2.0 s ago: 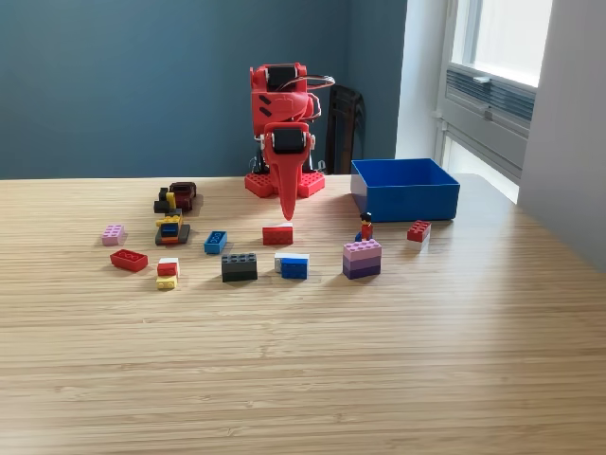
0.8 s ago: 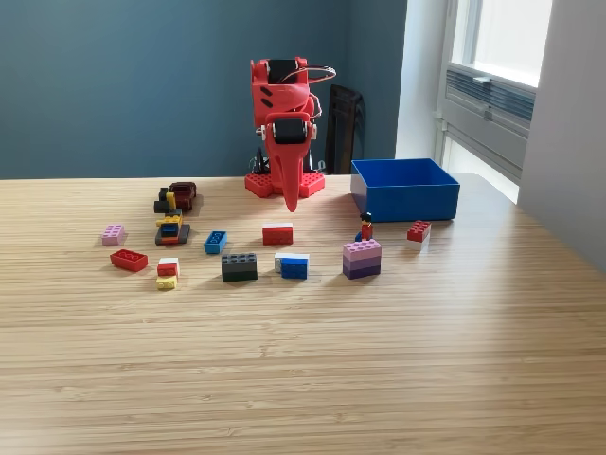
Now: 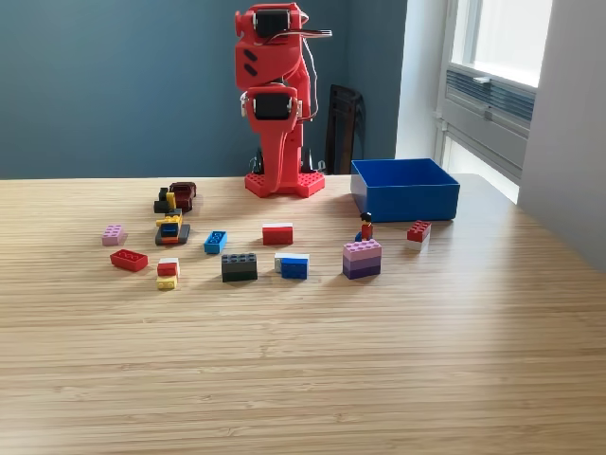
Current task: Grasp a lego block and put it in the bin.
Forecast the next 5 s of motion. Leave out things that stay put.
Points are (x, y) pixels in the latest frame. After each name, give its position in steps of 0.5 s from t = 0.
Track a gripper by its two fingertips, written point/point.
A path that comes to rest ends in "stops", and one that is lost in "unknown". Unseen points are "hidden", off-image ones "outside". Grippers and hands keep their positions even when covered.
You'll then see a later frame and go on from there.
dark gray lego block: (240, 267) (240, 267) (240, 267) (240, 267) (240, 267) (240, 267) (243, 262) (255, 235) (290, 193) (351, 160) (400, 143)
gripper: (276, 194)/(272, 194) (267, 209)/(260, 219) (252, 216)/(242, 229) (243, 242)/(232, 258) (239, 268)/(227, 286) (237, 275)/(228, 288) (237, 276)/(234, 281) (248, 251)/(245, 256) (282, 192)/(280, 196) (355, 167)/(358, 170) (398, 149)/(404, 152)

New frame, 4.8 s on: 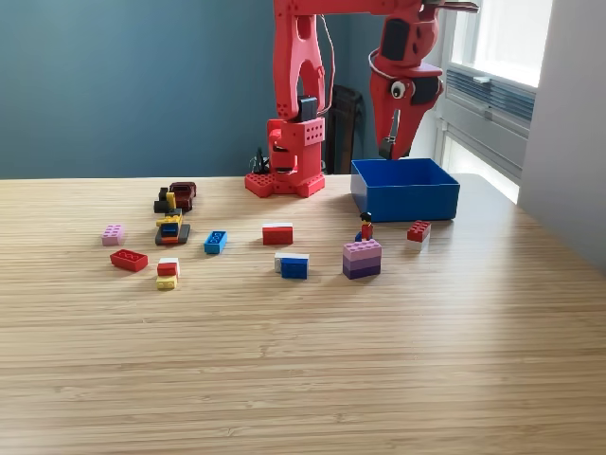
dark gray lego block: (392, 148) (411, 135) hidden hidden hidden hidden hidden hidden hidden hidden hidden
gripper: (388, 155)/(393, 158) (408, 143)/(415, 145) (422, 170)/(429, 174) (424, 172)/(450, 185) (452, 149)/(452, 149) (407, 138)/(407, 138) (306, 160)/(306, 160) (289, 166)/(289, 166) (279, 180)/(279, 180) (244, 201)/(244, 201) (239, 212)/(237, 217)

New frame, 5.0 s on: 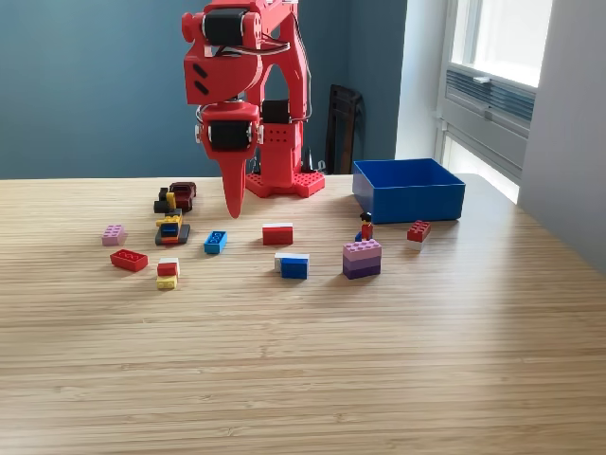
light blue lego brick: (216, 242) (216, 242) (215, 243) (214, 241) (214, 239) (213, 238) (241, 184) (315, 156) (389, 142) (410, 143) hidden
gripper: (239, 212)/(237, 217) (231, 222)/(228, 236) (215, 232)/(210, 246) (214, 240)/(211, 254) (211, 245)/(210, 251) (211, 244)/(210, 247) (233, 196)/(232, 199) (314, 156)/(316, 158) (403, 145)/(410, 147) (406, 144)/(413, 147) (409, 179)/(416, 183)

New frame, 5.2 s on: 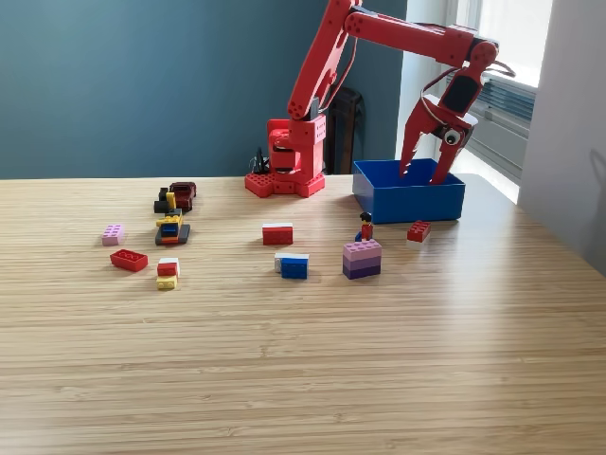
gripper: (405, 184)/(423, 196) (425, 171)/(436, 176) (432, 120)/(432, 120) (360, 142)/(361, 142) (330, 155)/(330, 155) (320, 166)/(320, 166) (271, 176)/(271, 177) (224, 196)/(223, 196) (215, 199)/(215, 199) (211, 214)/(204, 220) (173, 233)/(163, 244)

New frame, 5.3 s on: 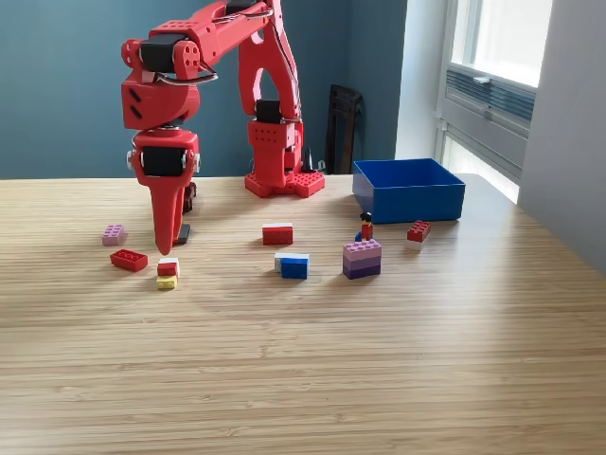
white, red and yellow lego stack: (168, 273) (161, 272) (155, 272) (150, 271) (146, 271) stops
gripper: (174, 243)/(165, 256) (176, 259)/(169, 273) (176, 269)/(171, 281) (175, 267)/(175, 268) (163, 266)/(157, 276) (148, 261)/(139, 275) (135, 257)/(127, 265) (142, 260)/(133, 270) (150, 262)/(143, 273) (148, 263)/(142, 273) (147, 267)/(138, 281)

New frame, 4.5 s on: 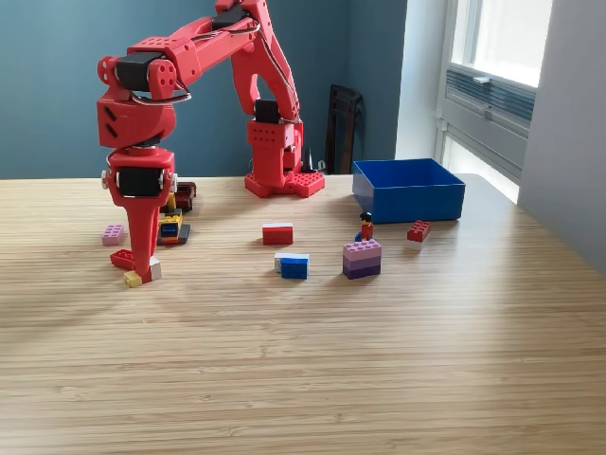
white, red and yellow lego stack: (144, 271) (145, 272) (146, 272) (138, 270) (132, 269) (135, 262) (191, 248) (290, 194) (356, 166) (394, 172) (433, 177)
red lego brick: (129, 260) (129, 260) (129, 260) (125, 259) (119, 257) stops
gripper: (148, 263)/(142, 273) (147, 267)/(138, 281) (161, 273)/(157, 282) (160, 273)/(157, 282) (144, 268)/(139, 280) (140, 269)/(137, 273) (192, 258)/(190, 262) (291, 195)/(293, 198) (377, 149)/(384, 151) (400, 159)/(407, 161) (426, 179)/(437, 183)

